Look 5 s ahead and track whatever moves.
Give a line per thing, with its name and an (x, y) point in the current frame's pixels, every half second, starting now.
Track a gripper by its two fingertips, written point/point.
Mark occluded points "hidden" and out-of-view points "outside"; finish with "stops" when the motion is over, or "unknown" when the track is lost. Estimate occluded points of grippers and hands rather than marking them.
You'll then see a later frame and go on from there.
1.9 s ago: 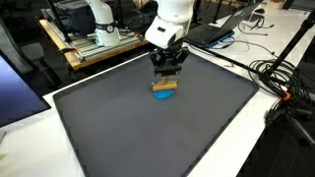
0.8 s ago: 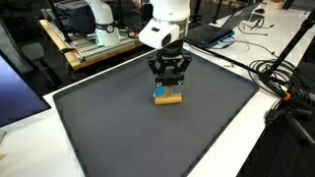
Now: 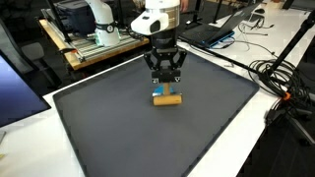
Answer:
wooden hand roller: (167, 96) (160, 91) (161, 85) (162, 84) (161, 84) (161, 85) (161, 85) (162, 86) (162, 87) (164, 93) (166, 95)
gripper: (160, 78)/(171, 77) (154, 71)/(165, 71) (157, 65)/(167, 64) (157, 65)/(167, 65) (157, 66)/(167, 65) (156, 68)/(166, 67) (156, 69)/(167, 68) (156, 70)/(167, 69) (157, 71)/(168, 70) (158, 74)/(169, 74) (160, 77)/(171, 77)

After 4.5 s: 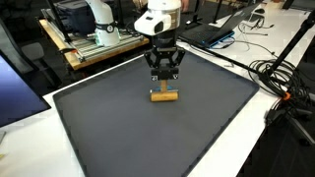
wooden hand roller: (164, 93) (166, 95) (168, 96) (169, 95) (167, 92) (165, 87) (166, 85) (165, 85) (165, 84) stops
gripper: (158, 75)/(169, 74) (160, 78)/(171, 77) (161, 78)/(172, 77) (164, 75)/(175, 74) (162, 72)/(172, 71) (159, 65)/(170, 64) stops

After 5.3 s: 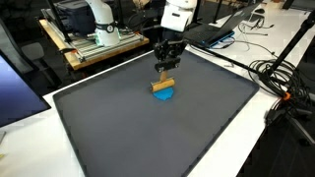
wooden hand roller: (163, 83) (162, 82) (158, 80) (153, 78) (160, 66) (168, 61) (177, 63) (183, 69) (184, 74) (181, 75) (179, 72)
gripper: (161, 66)/(170, 64) (161, 66)/(169, 64) (156, 65)/(164, 63) (152, 63)/(161, 61) (154, 47)/(163, 45) (168, 31)/(178, 29) (175, 35)/(185, 34) (185, 45)/(194, 46) (189, 50)/(197, 52) (188, 52)/(196, 56) (186, 48)/(194, 52)

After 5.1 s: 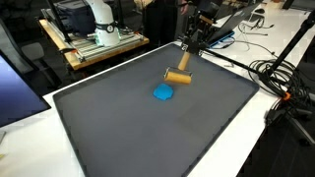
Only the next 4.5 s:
wooden hand roller: (179, 71) (176, 69) (169, 71) (161, 76) (155, 86) (150, 94) (144, 99) (139, 99) (136, 85) (138, 68)
gripper: (186, 48)/(194, 51) (178, 44)/(187, 44) (162, 52)/(173, 48) (141, 58)/(154, 53) (132, 64)/(145, 62) (130, 72)/(140, 73) (124, 80)/(132, 84) (121, 82)/(129, 86) (118, 66)/(129, 68) (133, 35)/(146, 35)

